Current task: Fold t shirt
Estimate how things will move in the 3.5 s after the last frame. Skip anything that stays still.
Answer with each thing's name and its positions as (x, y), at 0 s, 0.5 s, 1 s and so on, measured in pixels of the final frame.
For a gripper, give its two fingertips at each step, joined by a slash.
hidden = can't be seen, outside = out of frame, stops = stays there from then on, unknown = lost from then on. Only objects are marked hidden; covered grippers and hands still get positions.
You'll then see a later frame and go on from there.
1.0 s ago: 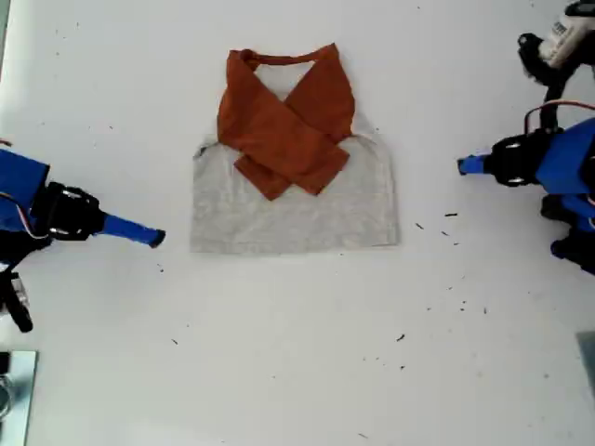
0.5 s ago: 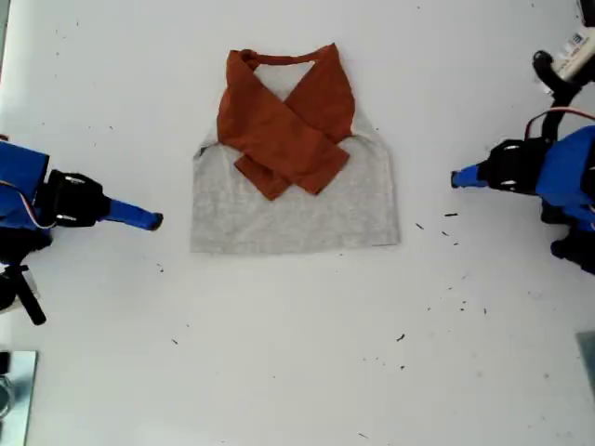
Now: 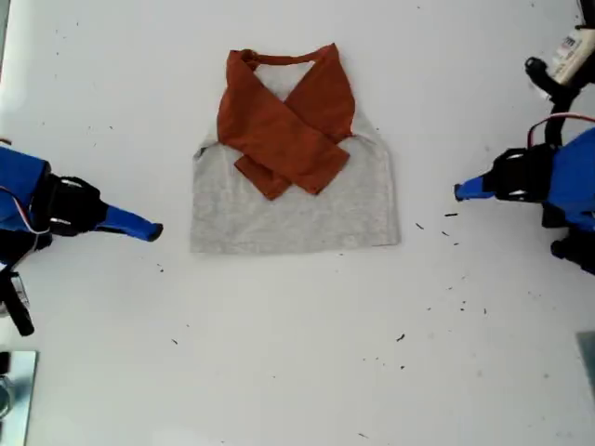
gray and rust shirt: (293, 167) (293, 167) (293, 167) (294, 169) (294, 172) (293, 206) (284, 192) (274, 138)
robot's left gripper: (154, 238)/(154, 238) (123, 232)/(123, 232) (156, 242)/(183, 248) (188, 240)/(215, 244) (203, 233)/(204, 233) (214, 277)/(215, 278) (212, 280)/(213, 280) (168, 109)/(190, 94)
robot's right gripper: (468, 194)/(464, 193) (432, 168)/(427, 169) (418, 193)/(375, 207) (405, 211)/(365, 223) (386, 224)/(377, 227) (387, 250)/(383, 252) (360, 224)/(356, 226) (399, 32)/(366, 17)

